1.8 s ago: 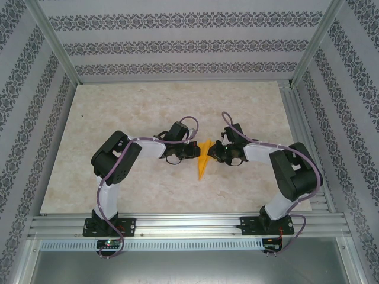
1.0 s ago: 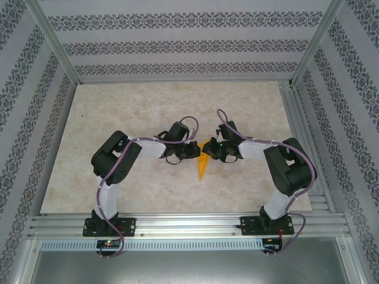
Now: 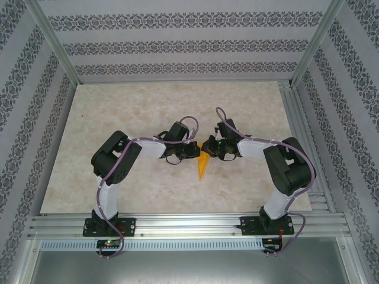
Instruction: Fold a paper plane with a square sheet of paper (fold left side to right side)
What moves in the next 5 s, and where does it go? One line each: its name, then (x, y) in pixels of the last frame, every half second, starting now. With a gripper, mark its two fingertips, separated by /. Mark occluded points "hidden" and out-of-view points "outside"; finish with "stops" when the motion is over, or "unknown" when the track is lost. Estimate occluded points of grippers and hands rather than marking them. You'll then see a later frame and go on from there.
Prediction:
robot's left gripper: (200, 155)/(200, 155) (200, 155)/(200, 155) (200, 155)/(200, 155) (197, 149)/(198, 149) (205, 170)/(206, 170) (205, 172)/(206, 172) (204, 175)/(206, 175) stops
robot's right gripper: (201, 151)/(202, 151) (205, 155)/(206, 155) (206, 155)/(206, 156) (205, 155)/(206, 156) (205, 155)/(206, 156) (205, 155)/(206, 156) (205, 155)/(206, 156) (208, 148)/(209, 149) (205, 158)/(206, 159) (204, 158)/(204, 159) (206, 150)/(207, 150)

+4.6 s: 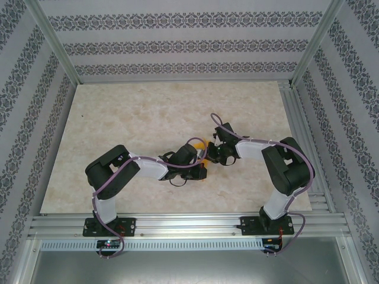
robot's left gripper: (206, 176)/(206, 176) (206, 176)/(206, 176) (205, 174)/(206, 174) (205, 174)/(206, 174) (206, 175)/(206, 175) (206, 174)/(206, 174) (206, 174)/(206, 174) (206, 175)/(206, 175) (206, 175)/(207, 175) (206, 176)/(207, 176) (205, 184)/(205, 184)
robot's right gripper: (204, 158)/(205, 158) (206, 148)/(207, 149) (209, 137)/(210, 138) (210, 137)/(212, 138) (201, 148)/(202, 149) (202, 145)/(204, 145) (206, 139)/(207, 139) (211, 134)/(212, 134) (206, 141)/(208, 142) (203, 150)/(205, 151) (202, 149)/(204, 150)

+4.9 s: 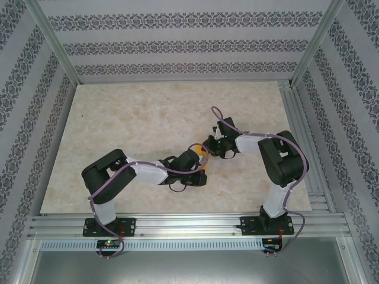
robot's left gripper: (205, 182)/(205, 182) (201, 182)/(201, 182) (205, 174)/(206, 174) (203, 176)/(204, 176) (203, 176)/(204, 176) (203, 176)/(204, 176) (203, 176)/(204, 176) (203, 176)/(204, 176) (208, 159)/(213, 159) (159, 146)/(169, 144) (143, 154)/(156, 151)
robot's right gripper: (202, 150)/(204, 151) (202, 149)/(204, 150) (202, 149)/(204, 150) (204, 147)/(206, 148) (204, 162)/(205, 163) (202, 161)/(203, 162) (203, 162)/(204, 162) (211, 149)/(212, 149) (219, 144)/(223, 146) (197, 148)/(204, 148) (196, 160)/(203, 159)

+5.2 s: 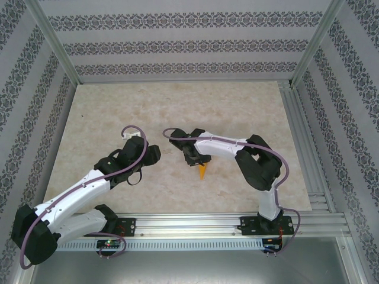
orange folded paper: (204, 154) (208, 154) (216, 154) (219, 155) (219, 158) (220, 153) (221, 120) (220, 113) stops
robot's left gripper: (143, 154)/(156, 151) (142, 155)/(156, 151) (142, 155)/(156, 151) (142, 155)/(156, 151) (142, 155)/(156, 152) (136, 156)/(155, 151) (136, 152)/(158, 150) (140, 151)/(161, 152) (140, 151)/(161, 152) (140, 152)/(161, 152) (135, 149)/(157, 148)
robot's right gripper: (196, 161)/(204, 159) (204, 162)/(207, 161) (218, 156)/(219, 156) (218, 163)/(221, 162) (217, 165)/(220, 165) (219, 163)/(220, 163) (221, 124)/(222, 124) (217, 119)/(219, 119) (217, 119)/(220, 119) (217, 121)/(221, 121) (220, 111)/(228, 110)

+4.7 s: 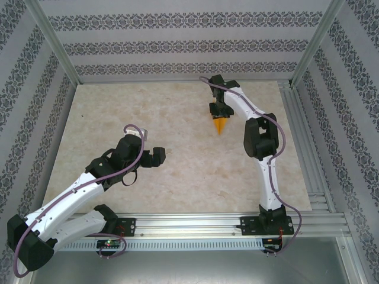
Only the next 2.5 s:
robot's left gripper: (140, 151)/(161, 152) (125, 142)/(148, 139) (100, 139)/(123, 132) (96, 140)/(119, 136) (104, 138)/(125, 135) (112, 130)/(132, 130)
robot's right gripper: (217, 118)/(222, 118) (232, 114)/(242, 114) (251, 134)/(273, 138) (258, 135)/(279, 141) (255, 124)/(275, 129) (255, 122)/(275, 126)

